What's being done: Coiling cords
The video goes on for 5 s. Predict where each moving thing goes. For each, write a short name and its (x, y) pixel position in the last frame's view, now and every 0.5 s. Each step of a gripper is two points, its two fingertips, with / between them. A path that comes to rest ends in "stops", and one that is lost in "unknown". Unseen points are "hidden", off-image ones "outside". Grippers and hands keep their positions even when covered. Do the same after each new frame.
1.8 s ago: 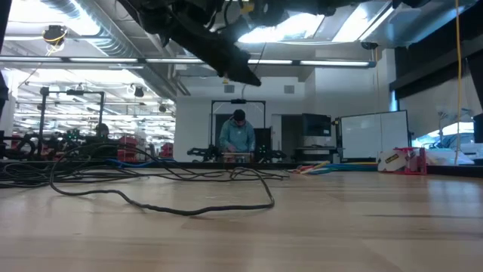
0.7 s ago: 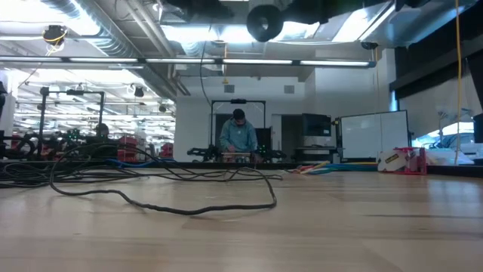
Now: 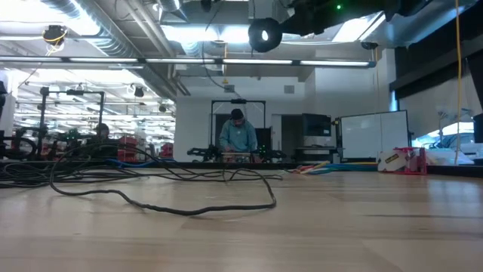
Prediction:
black cord spool: (265, 35) (261, 29) (258, 23) (256, 16) (258, 1) stops
robot's left gripper: outside (285, 8)/(285, 8) (289, 38)/(289, 38) (286, 41)/(286, 41) (284, 46)/(284, 46) (284, 47)/(284, 47) (277, 48)/(280, 46) (271, 37)/(274, 35) (267, 31)/(268, 29) (261, 26)/(262, 24) (262, 24)/(262, 24)
robot's right gripper: (275, 31)/(276, 31) (275, 25)/(275, 25) (275, 15)/(276, 15) (273, 7)/(274, 8) outside outside stops

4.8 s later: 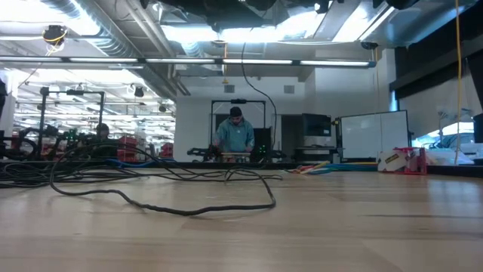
black cord spool: (260, 1) (260, 1) (259, 3) (257, 5) (257, 10) (257, 17) (258, 24) (259, 22) (263, 23) (261, 40) (255, 39)
robot's left gripper: (261, 25)/(262, 25) (276, 23)/(276, 23) (256, 68)/(256, 68) (226, 43)/(226, 43) (245, 39)/(245, 39) outside outside (229, 6)/(229, 6) outside outside (283, 0)/(283, 0)
robot's right gripper: outside outside outside (268, 13)/(268, 13) outside (268, 16)/(269, 16) (271, 26)/(272, 26) (268, 13)/(268, 13) (273, 20)/(273, 20) (271, 40)/(272, 40) (266, 32)/(266, 32)

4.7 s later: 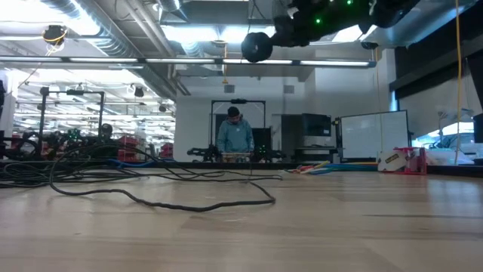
black cord spool: (257, 47) (253, 31) (250, 16) (261, 19) (268, 39) (270, 55) (264, 55) (261, 44) (261, 34) (263, 31) (263, 22)
robot's left gripper: outside (289, 24)/(289, 24) (275, 63)/(275, 63) (251, 73)/(251, 73) (237, 72)/(237, 72) (249, 35)/(249, 35) (265, 34)/(266, 34) (280, 38)/(281, 38) (278, 52)/(279, 52) (278, 52)/(278, 52) (275, 63)/(278, 62)
robot's right gripper: (267, 43)/(267, 43) (261, 23)/(261, 23) (261, 14)/(261, 14) (272, 19)/(272, 19) (280, 36)/(280, 36) (280, 57)/(280, 57) (273, 48)/(273, 48) (270, 42)/(270, 42) (271, 29)/(271, 29) (274, 23)/(274, 24) (274, 13)/(275, 13)

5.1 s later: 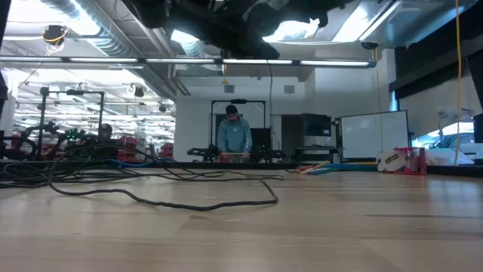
black cord spool: (263, 20) (263, 19) (263, 19) (263, 20) (263, 20) (260, 5) (258, 3) (256, 1) (266, 27) (273, 51) (270, 44)
robot's left gripper: (274, 61)/(278, 60) (272, 69)/(275, 69) (268, 64)/(273, 64) (267, 66)/(271, 66) (269, 68)/(269, 68) (265, 76)/(266, 76) (279, 67)/(279, 67) (271, 77)/(272, 77) (242, 99)/(242, 99) (234, 74)/(235, 75) (233, 65)/(233, 65)
robot's right gripper: (274, 16)/(274, 16) (274, 16)/(274, 16) (274, 18)/(274, 18) (274, 18)/(274, 18) (274, 18)/(274, 18) (270, 0)/(270, 1) outside outside (276, 25)/(276, 25) (282, 45)/(283, 45) (282, 45)/(282, 45)

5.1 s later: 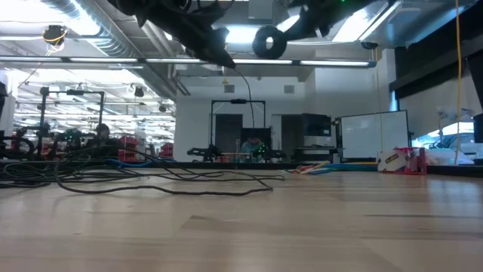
black cord spool: (269, 43) (268, 43) (274, 53) (273, 52) (271, 49) (269, 45) (267, 63) (255, 54) (246, 41) (242, 31) (240, 21)
robot's left gripper: (234, 68)/(235, 68) (228, 73)/(229, 73) (245, 42)/(245, 41) (242, 45)/(243, 45) (242, 45)/(243, 45) (234, 54)/(234, 54) (240, 33)/(240, 33) (260, 33)/(260, 33) (268, 43)/(268, 43) (266, 44)/(266, 44) (270, 31)/(270, 31)
robot's right gripper: (280, 40)/(280, 40) (279, 40)/(279, 40) (284, 48)/(284, 48) (284, 48)/(284, 48) (282, 46)/(282, 46) (279, 41)/(280, 41) (279, 60)/(279, 60) (266, 52)/(266, 52) (258, 43)/(258, 43) (253, 24)/(253, 24) (252, 14)/(252, 14)

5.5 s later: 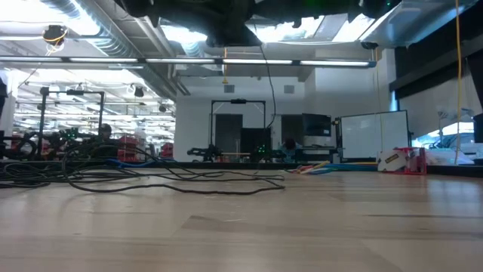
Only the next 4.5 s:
black cord spool: (239, 11) (241, 4) (243, 2) (244, 3) (243, 3) (250, 17) (262, 39) (275, 62) (265, 66) (257, 70)
long black cord: (155, 165) (155, 165) (155, 165) (155, 165) (155, 165) (153, 165) (148, 166) (143, 166) (145, 165) (146, 163)
robot's left gripper: (260, 49)/(260, 49) (253, 69)/(253, 69) (253, 75)/(256, 74) (264, 83)/(268, 80) (271, 91)/(273, 90) (255, 114)/(255, 114) (235, 121)/(235, 121) (218, 102)/(219, 102) (229, 44)/(229, 44) (252, 19)/(252, 19)
robot's right gripper: (249, 7)/(249, 7) outside (255, 6)/(255, 6) (255, 7)/(255, 7) (255, 8)/(255, 8) (259, 6)/(259, 6) (273, 33)/(273, 33) (287, 58)/(287, 58) (287, 75)/(287, 75) (269, 65)/(269, 65)

